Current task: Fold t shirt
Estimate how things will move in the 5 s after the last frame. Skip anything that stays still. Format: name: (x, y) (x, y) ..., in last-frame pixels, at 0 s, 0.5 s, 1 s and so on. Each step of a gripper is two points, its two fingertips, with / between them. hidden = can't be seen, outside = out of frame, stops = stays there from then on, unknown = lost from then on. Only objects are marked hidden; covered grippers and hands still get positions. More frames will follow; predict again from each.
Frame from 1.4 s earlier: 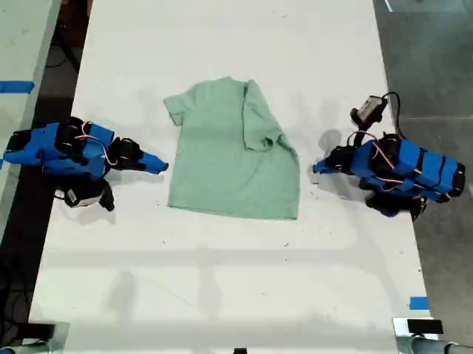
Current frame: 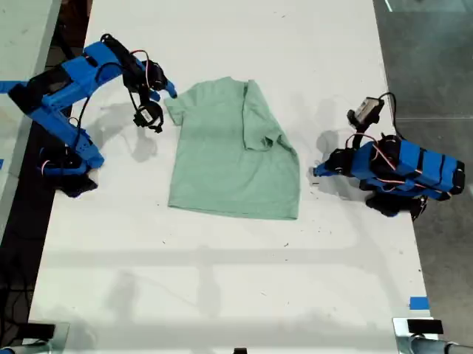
robot's left gripper: (171, 91)/(180, 90) (178, 97)/(186, 96) (179, 87)/(180, 87) (224, 109)/(225, 109) (236, 127)/(245, 127) (185, 85)/(185, 85) (168, 157)/(168, 156) (169, 161)/(169, 161) (169, 161)/(169, 161) (168, 158)/(169, 157) (168, 157)/(168, 157)

